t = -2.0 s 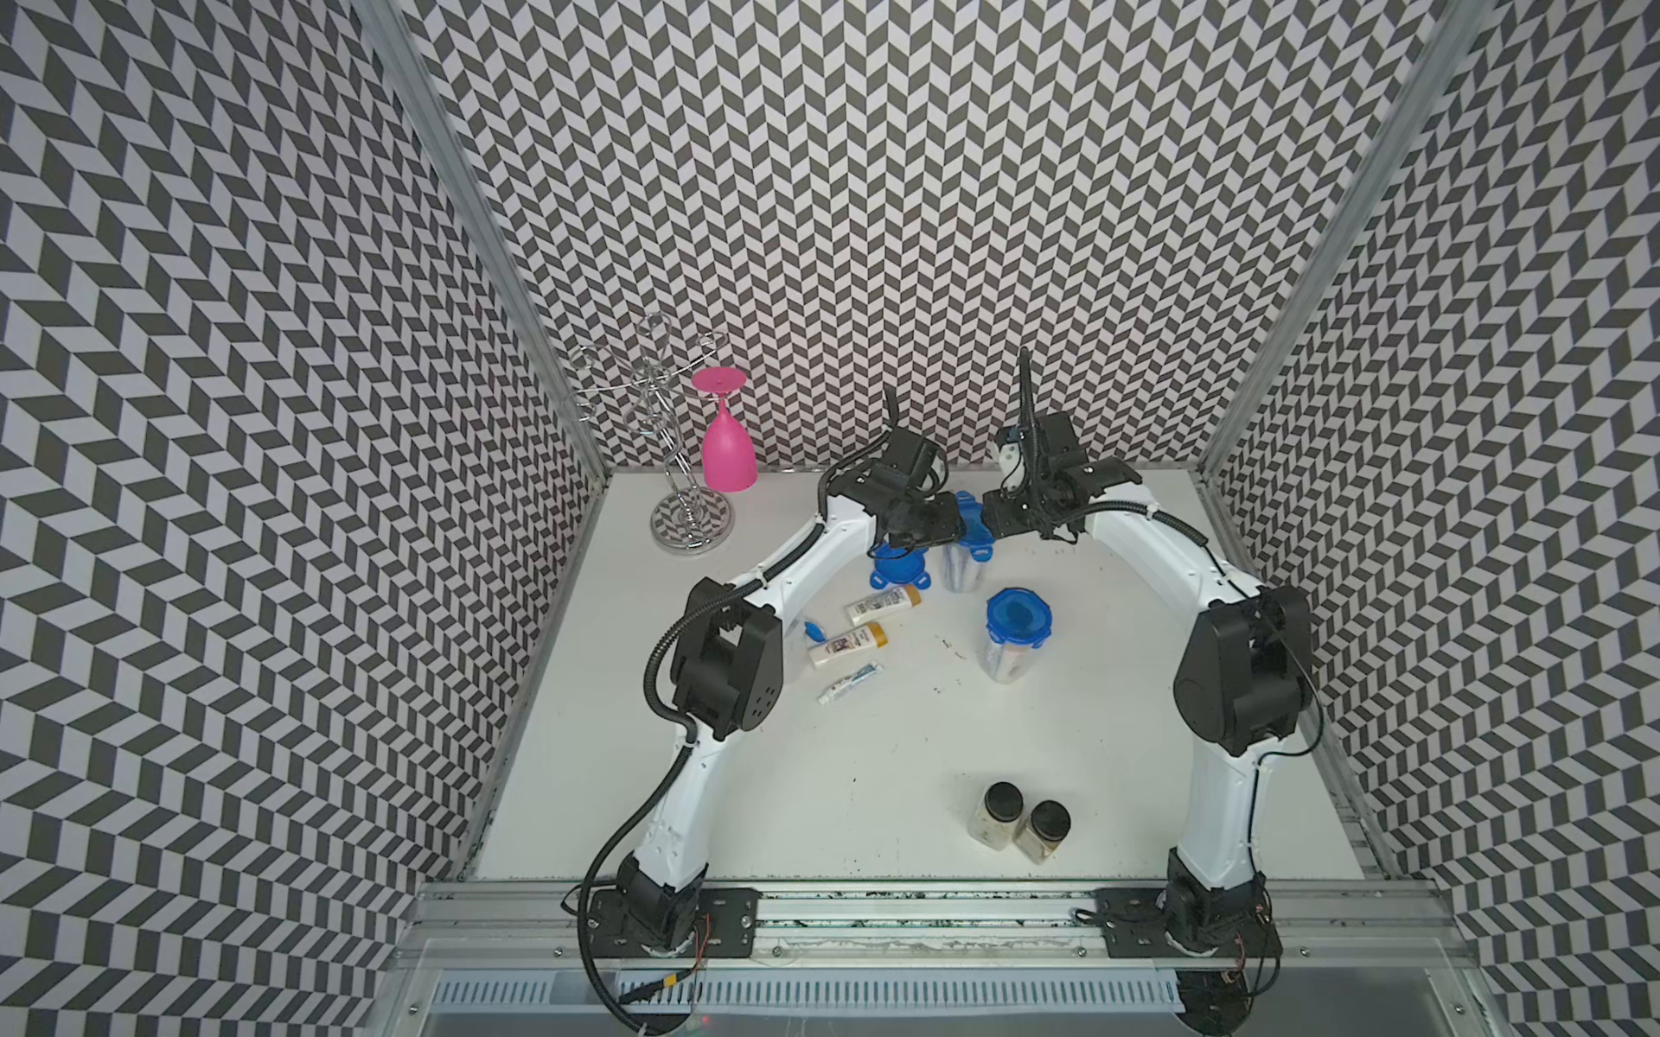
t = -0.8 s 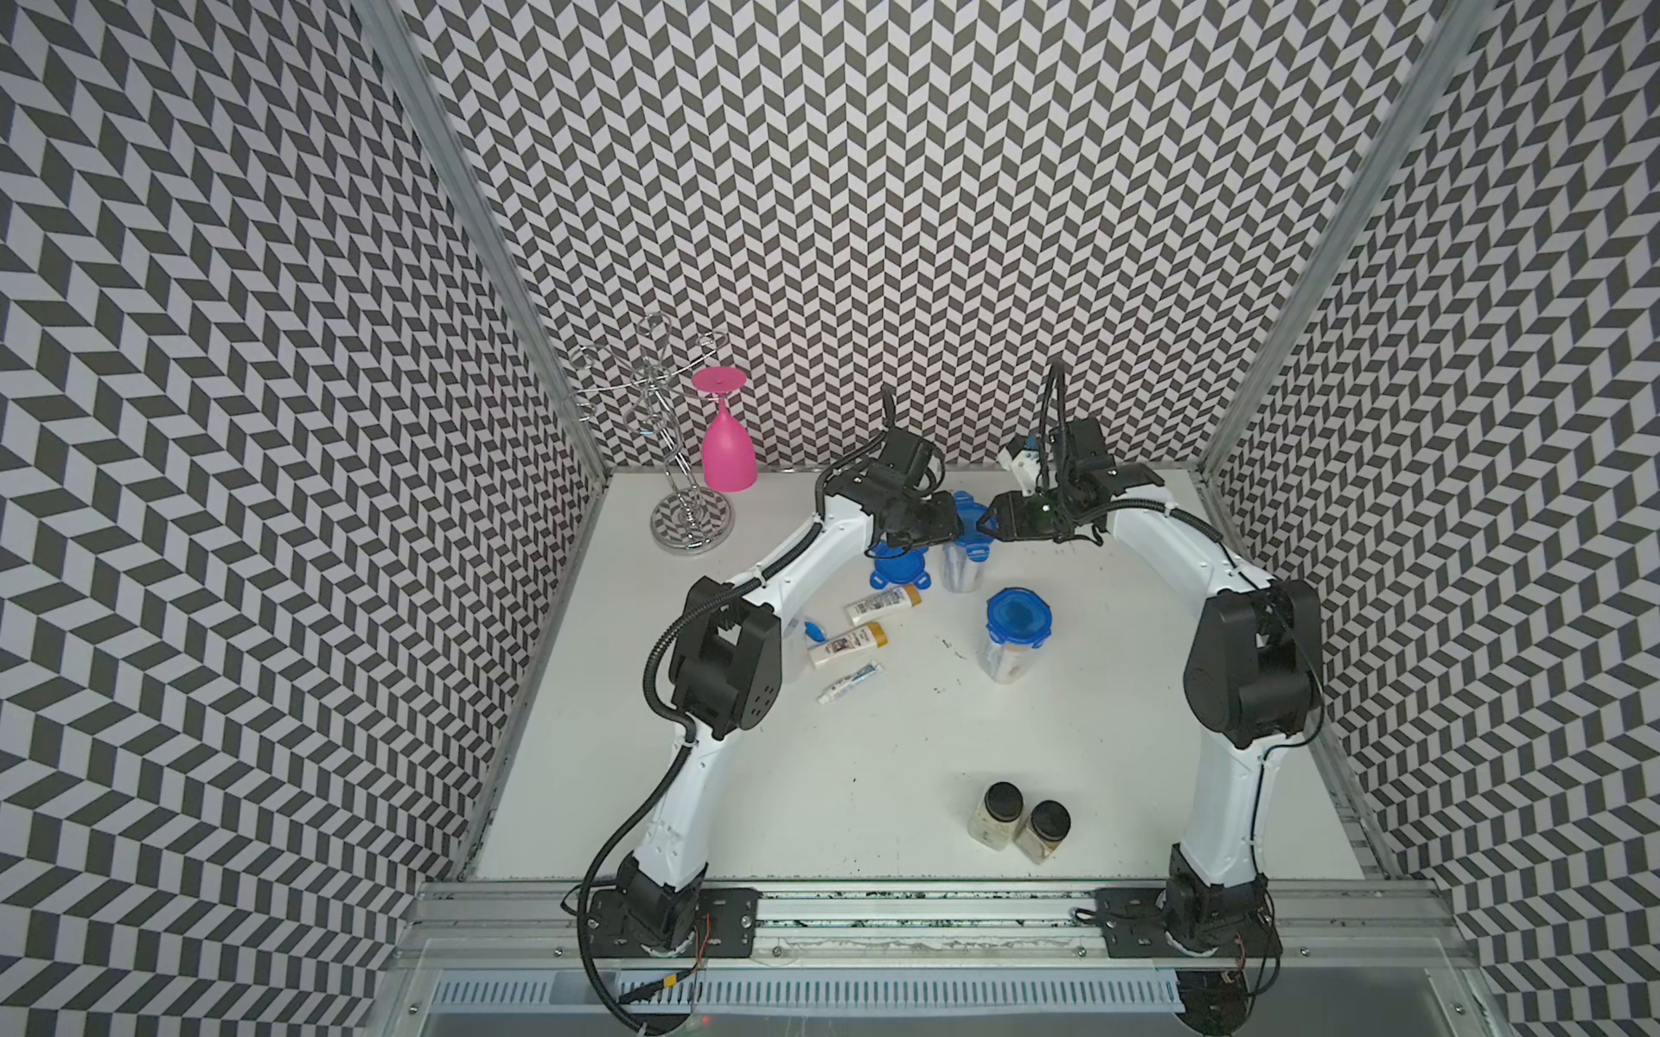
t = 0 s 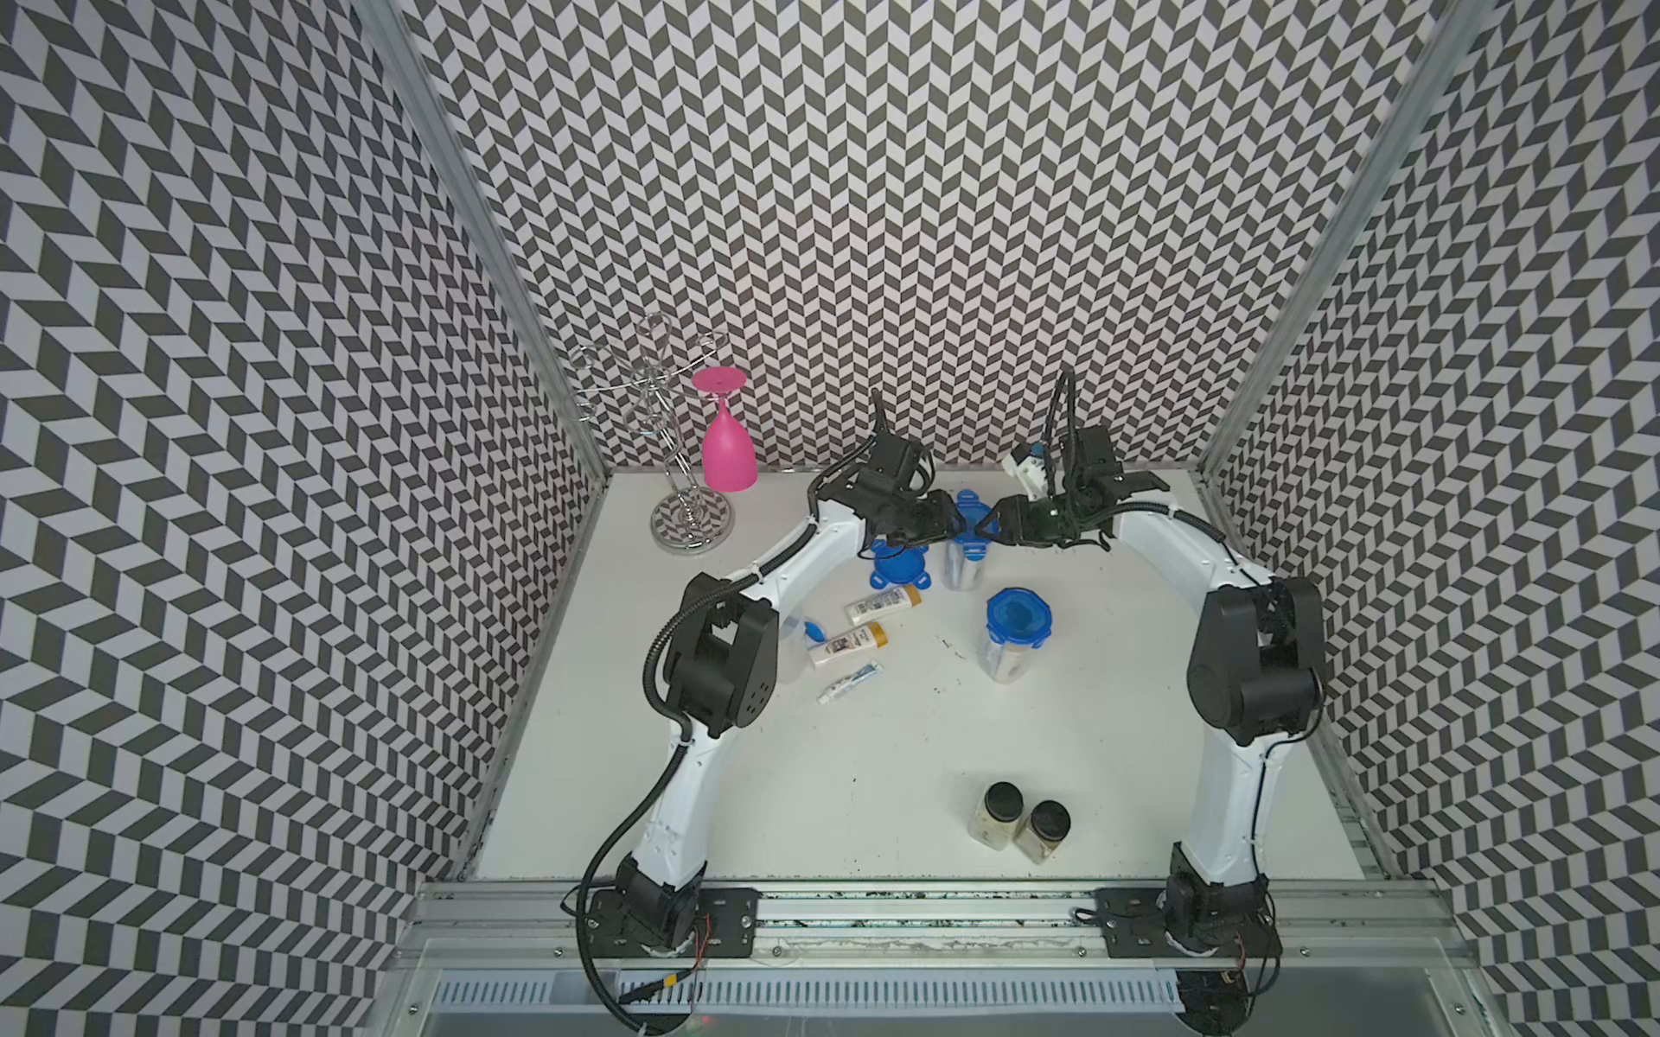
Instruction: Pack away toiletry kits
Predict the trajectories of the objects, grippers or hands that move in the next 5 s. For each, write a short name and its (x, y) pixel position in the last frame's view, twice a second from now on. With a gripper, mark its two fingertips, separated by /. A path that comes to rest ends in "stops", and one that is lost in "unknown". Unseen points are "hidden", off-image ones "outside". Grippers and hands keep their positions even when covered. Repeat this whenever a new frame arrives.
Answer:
robot's left gripper: (947, 532)/(969, 527) (940, 532)/(966, 526) (903, 486)/(924, 481) (902, 499)/(925, 496) (908, 484)/(937, 484) (940, 487)/(970, 492) (936, 502)/(967, 507) (942, 516)/(970, 520) (941, 528)/(968, 525) (946, 538)/(976, 531) (903, 522)/(941, 520)
robot's right gripper: (974, 533)/(995, 534) (983, 538)/(1009, 541) (1002, 549)/(1029, 550) (993, 537)/(1019, 538) (983, 531)/(1009, 530) (993, 560)/(1017, 559) (992, 558)/(1015, 559) (991, 555)/(1013, 557) (993, 549)/(1014, 552) (987, 545)/(1007, 549) (1002, 536)/(1025, 538)

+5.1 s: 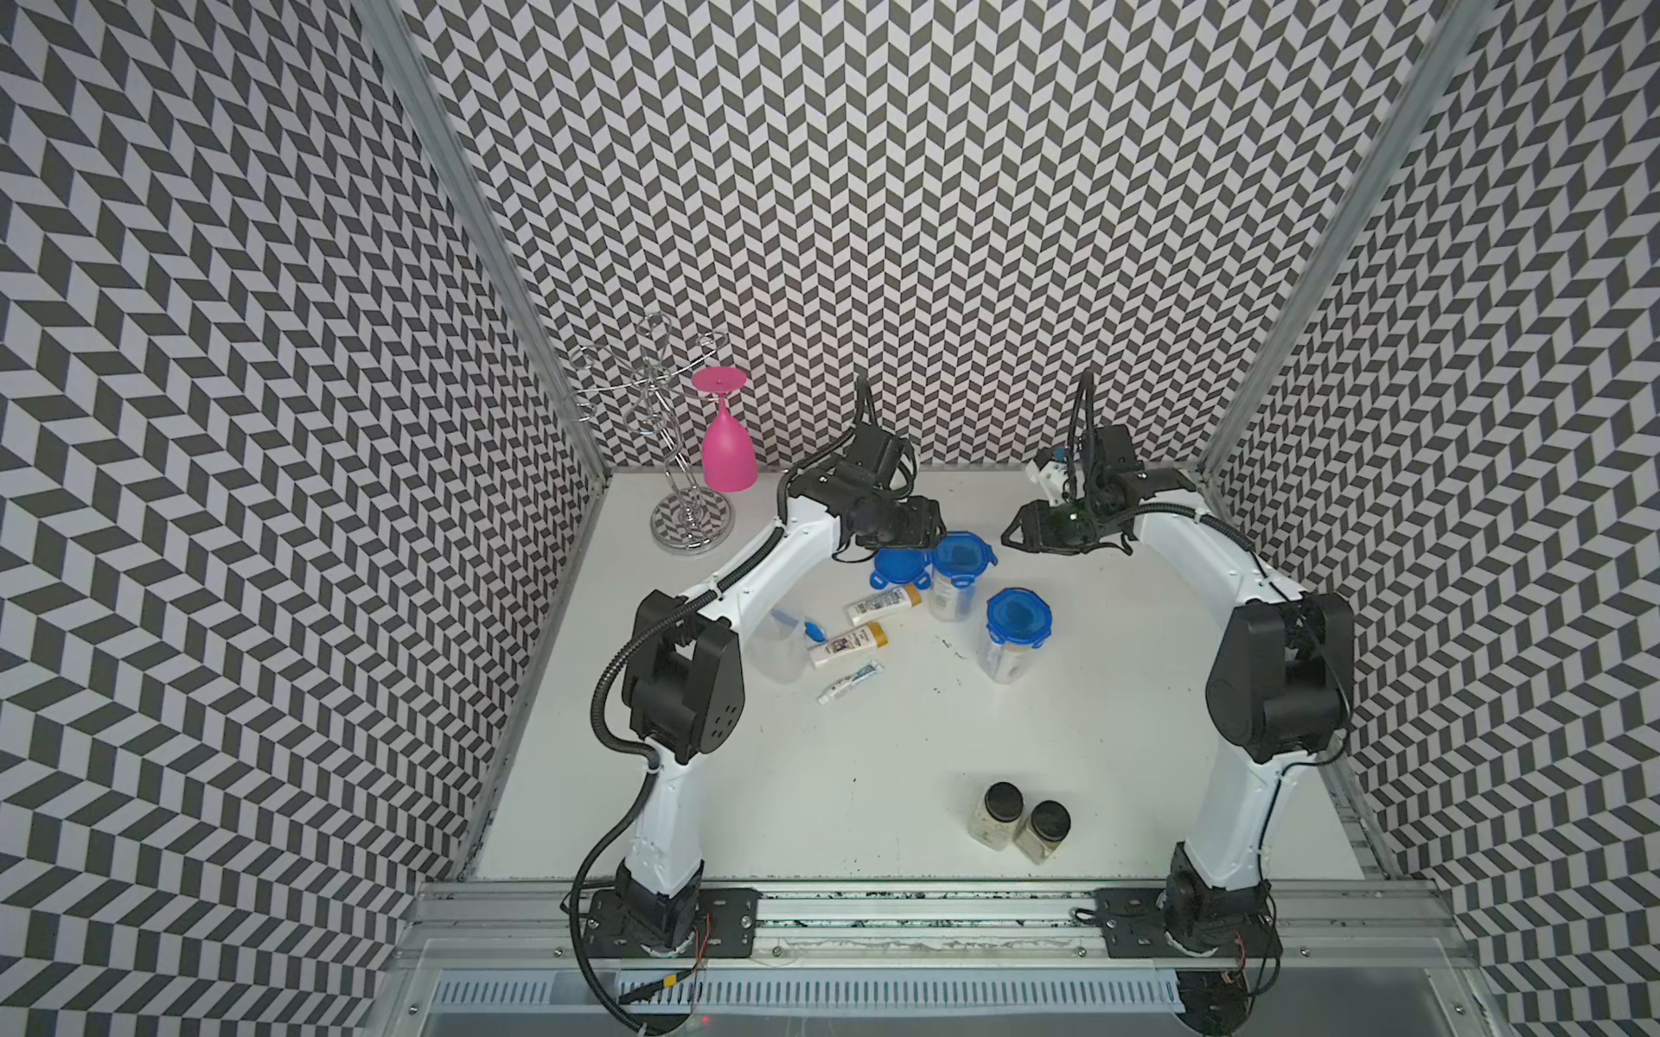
robot's left gripper: (907, 533)/(945, 532) (919, 547)/(956, 546) (928, 554)/(963, 552) (933, 569)/(966, 563) (934, 570)/(966, 564) (958, 564)/(988, 558) (958, 564)/(987, 557) (931, 559)/(967, 551) (874, 538)/(920, 543) (859, 591)/(905, 610) (864, 603)/(893, 620)
robot's right gripper: (1004, 539)/(1027, 541) (1000, 556)/(1022, 558) (990, 561)/(1012, 563) (984, 560)/(1005, 563) (981, 572)/(1002, 575) (1039, 540)/(1063, 545) (1044, 527)/(1070, 532) (1029, 513)/(1062, 517) (1006, 505)/(1057, 509) (965, 515)/(1016, 515) (975, 486)/(1030, 486)

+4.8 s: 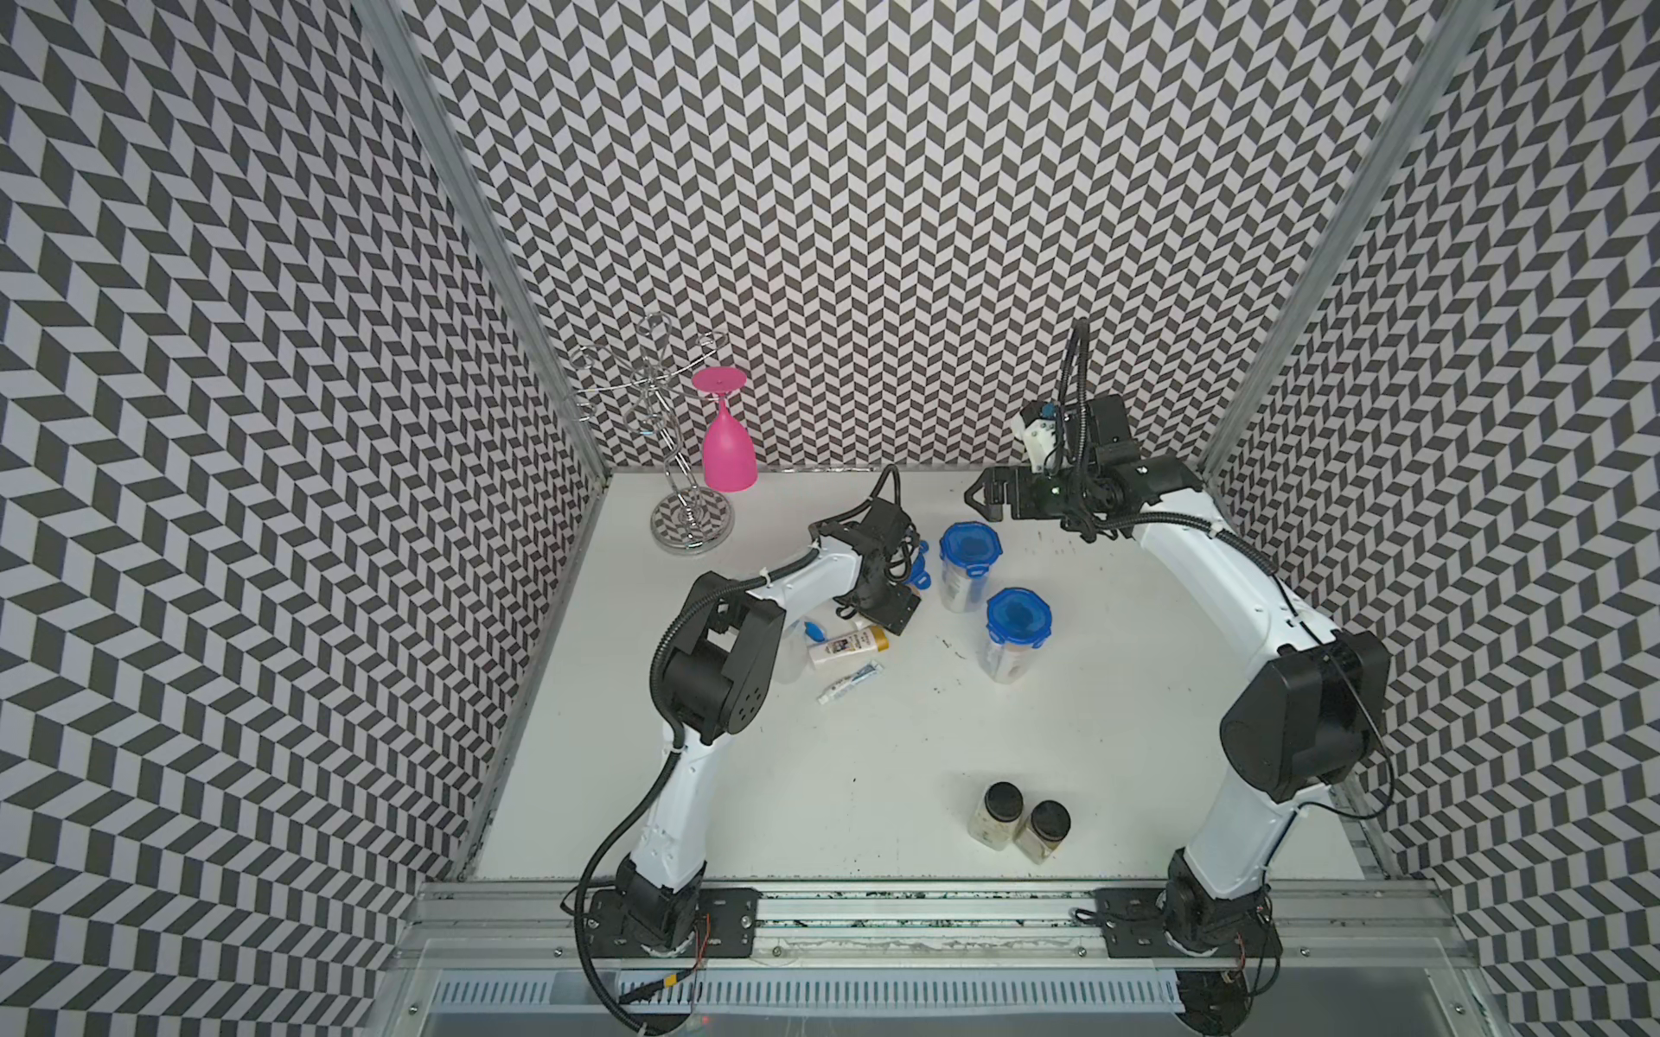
white bottle with orange cap: hidden (877, 612) (867, 566) (854, 537) (833, 563) (812, 565) (784, 573) (783, 588) (786, 606) (776, 640) (777, 642)
robot's left gripper: (865, 601)/(905, 623) (873, 606)/(892, 616) (874, 574)/(893, 581) (843, 560)/(863, 567) (824, 587)/(845, 595) (792, 587)/(840, 598) (671, 611)/(734, 588) (664, 591)/(726, 563) (669, 598)/(730, 571) stops
robot's right gripper: (968, 496)/(1022, 495) (985, 477)/(1040, 479) (978, 485)/(1027, 491) (877, 505)/(907, 507) (817, 561)/(838, 559) (809, 562)/(819, 561) (765, 549)/(776, 541) (779, 573)/(790, 565) (777, 593)/(788, 584) (763, 608)/(788, 585) (829, 559)/(871, 522)

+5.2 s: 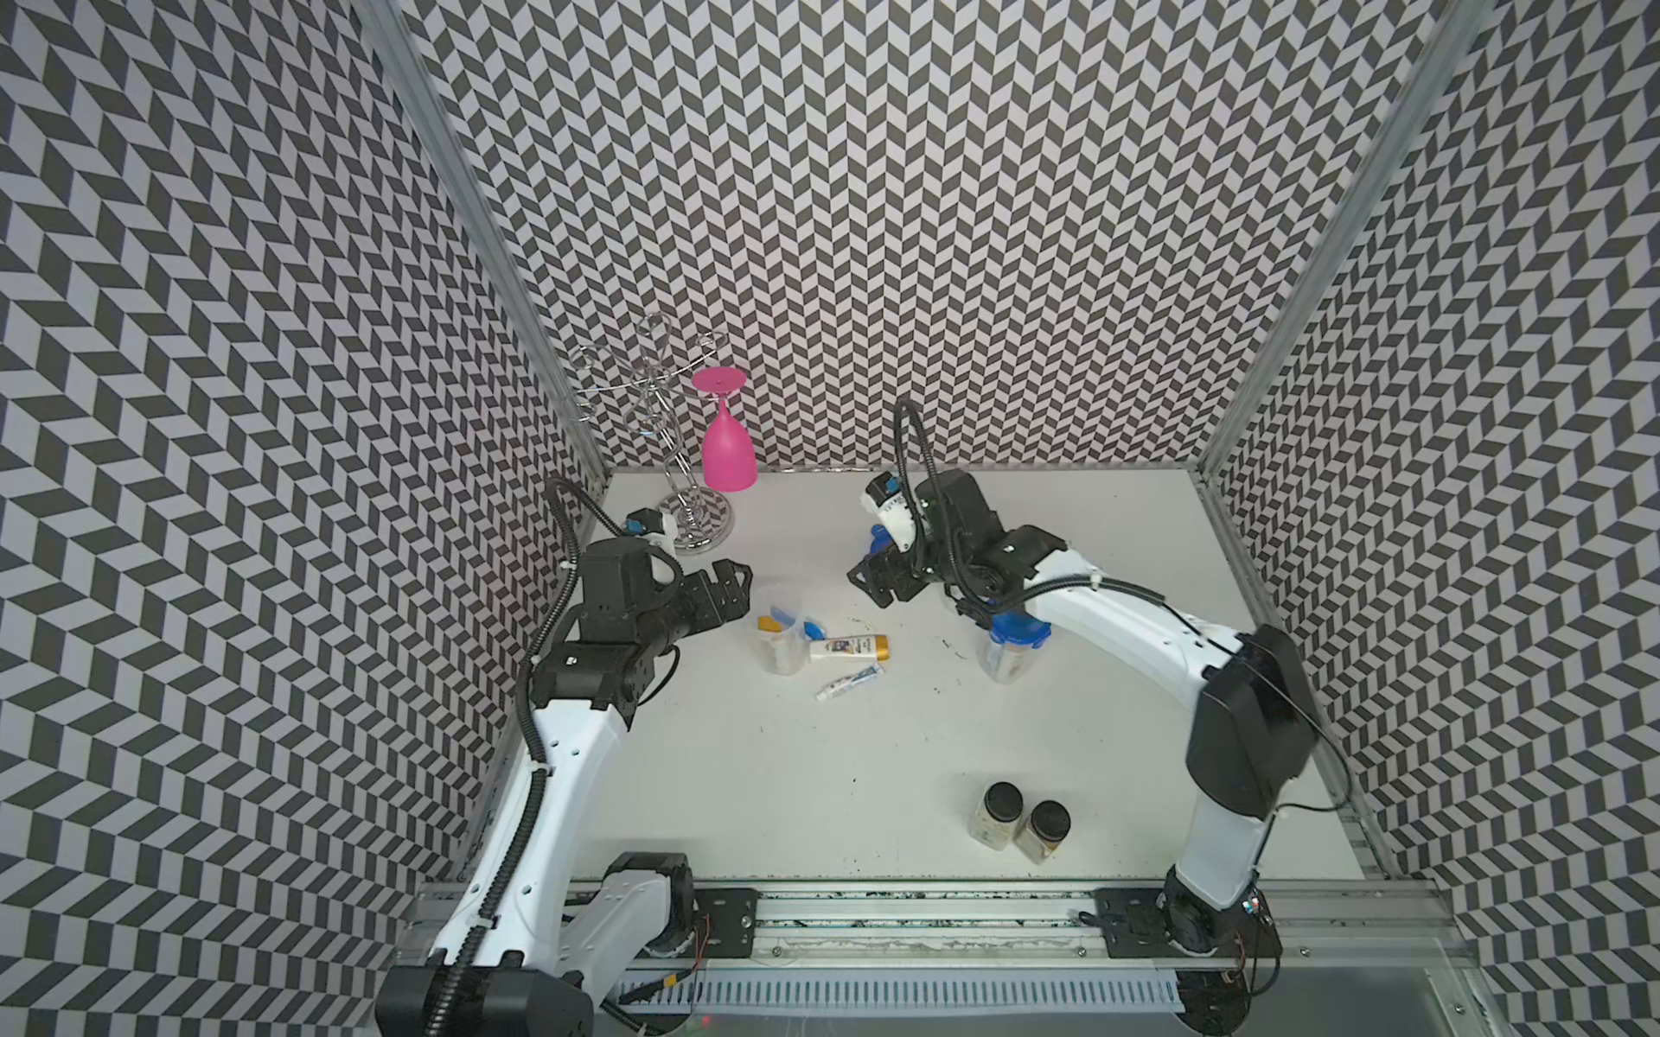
white bottle with orange cap: (851, 648) (851, 648) (848, 646) (842, 643) (837, 632) (835, 627) stops
robot's left gripper: (691, 590)/(749, 572) (704, 587)/(760, 568) (712, 587)/(763, 564) (725, 619)/(771, 595) (732, 613)/(780, 596) (742, 615)/(790, 599) (740, 614)/(788, 599) stops
robot's right gripper: (850, 577)/(892, 544) (860, 638)/(900, 605) (858, 658)/(895, 625) (842, 665)/(879, 627) (852, 642)/(892, 612) (857, 626)/(898, 604) (831, 619)/(870, 606) (832, 618)/(869, 605) (821, 630)/(864, 618) (824, 624)/(861, 607) (853, 637)/(879, 620)

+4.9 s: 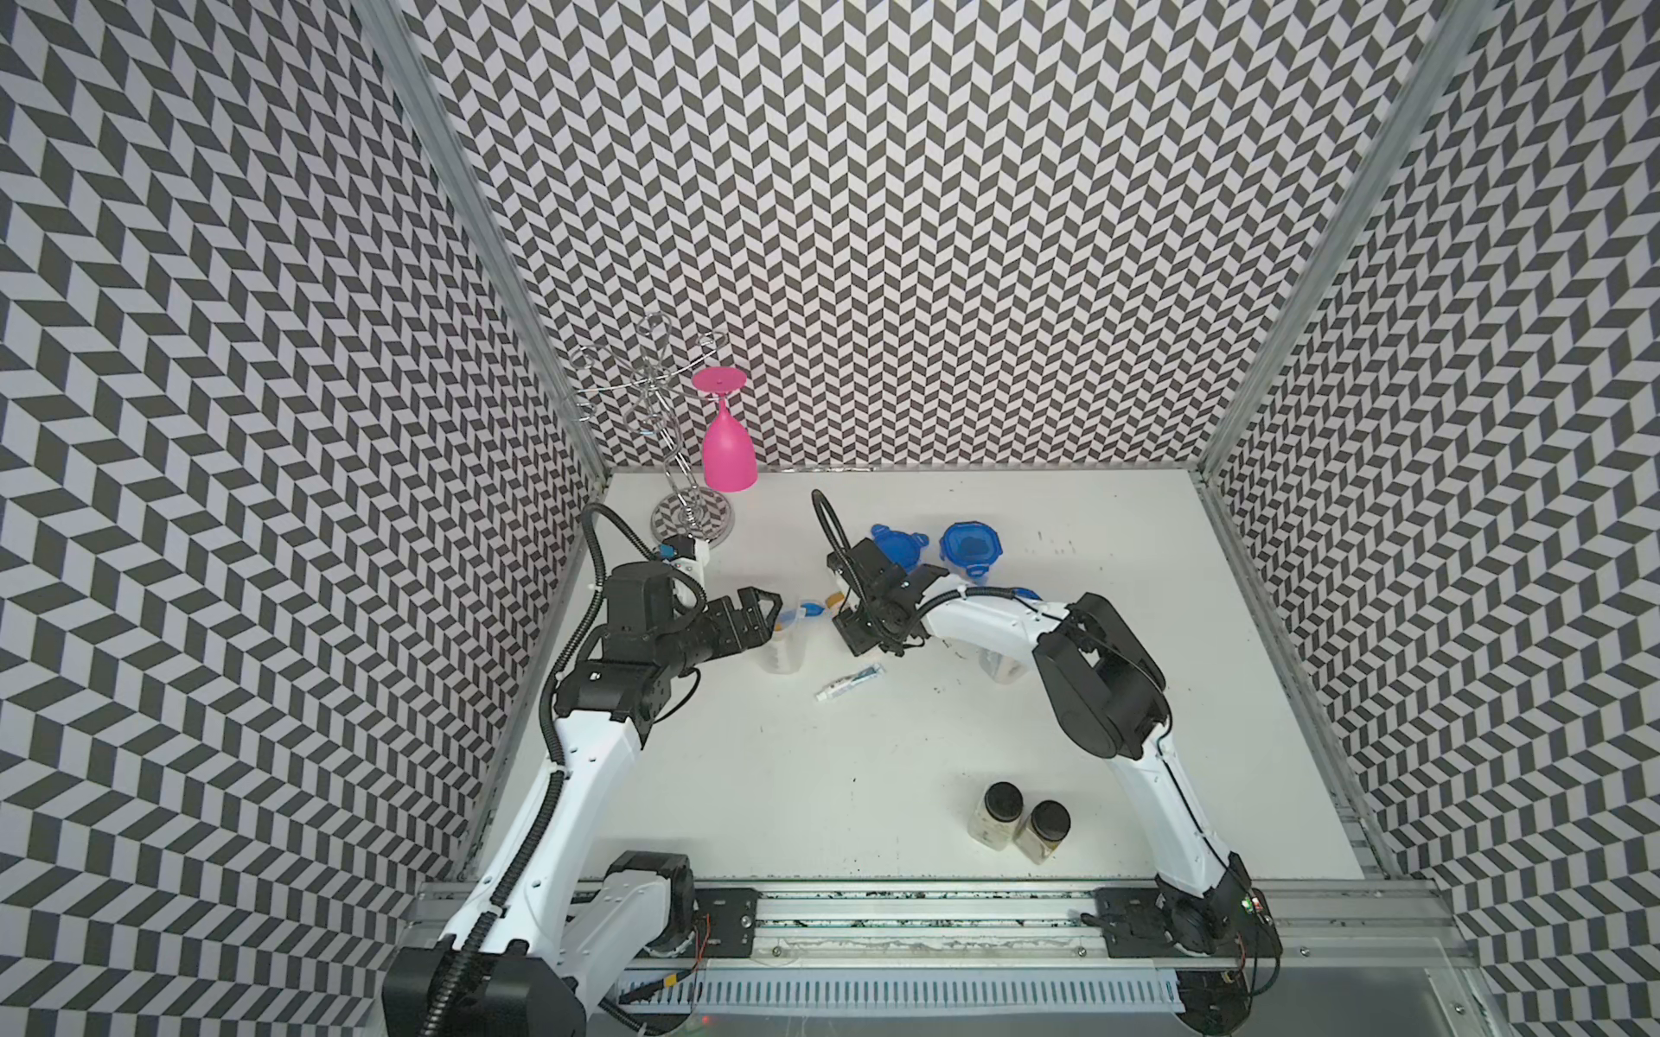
white bottle with orange cap: (825, 620) (827, 620) (836, 588) (835, 564) (794, 574) (759, 565) hidden (779, 630) stops
robot's left gripper: (728, 615)/(780, 600) (731, 612)/(782, 597) (753, 556)/(796, 537) (818, 555)/(856, 538) (810, 563)/(818, 559) (746, 551)/(761, 549) (743, 559)/(758, 558) (749, 576)/(764, 575) (752, 579)/(771, 578) (746, 578)/(778, 575) (752, 574)/(804, 569)
robot's right gripper: (846, 634)/(876, 615) (862, 635)/(880, 622) (869, 584)/(886, 568) (838, 594)/(852, 574) (821, 612)/(844, 576) (843, 671)/(873, 633) (844, 691)/(873, 653) (839, 703)/(867, 665) (845, 695)/(867, 668) (858, 683)/(863, 676) (866, 680)/(868, 676)

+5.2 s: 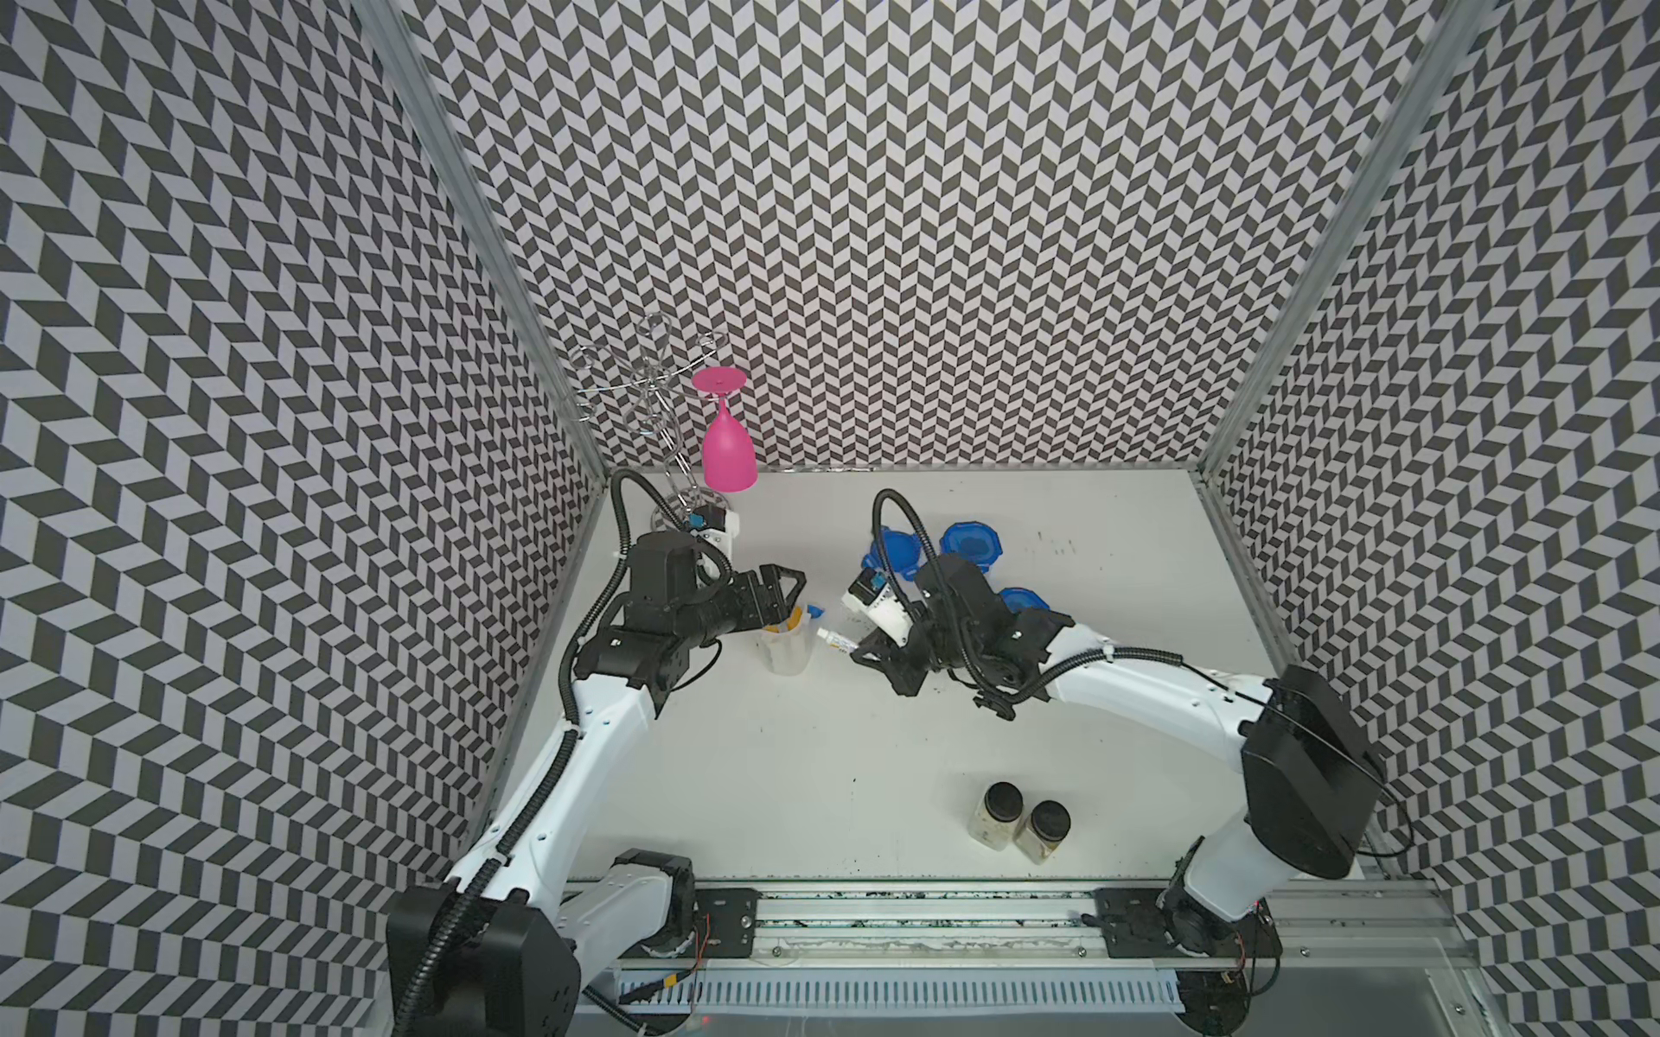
white bottle with orange cap: (778, 643) (778, 643) (778, 643) (778, 643) (778, 643) (778, 643) (778, 643) (799, 649) (833, 658) stops
white bottle with orange cap: (788, 638) (788, 638) (788, 638) (788, 638) (788, 638) (788, 638) (792, 638) (814, 644) (848, 653) stops
small toothpaste tube: (848, 646) (833, 617) (809, 609) hidden hidden (783, 640) (785, 640) (806, 647) (840, 658) stops
clear lidless container: (783, 638) (783, 638) (783, 638) (783, 638) (783, 638) (783, 638) (786, 638) (808, 644) (840, 653) stops
robot's left gripper: (763, 586)/(806, 578) (814, 613)/(849, 604) (814, 594)/(816, 594) (760, 556)/(762, 556) (772, 586)/(790, 586) (730, 565)/(771, 558) (755, 617)/(790, 602) (782, 629)/(813, 615) (804, 630)/(836, 616) (768, 599)/(799, 584) (782, 598)/(818, 591)
robot's right gripper: (854, 657)/(856, 653) (833, 634)/(835, 631) (818, 637)/(838, 606) (843, 622)/(870, 591) (880, 583)/(910, 561) (889, 570)/(922, 547) stops

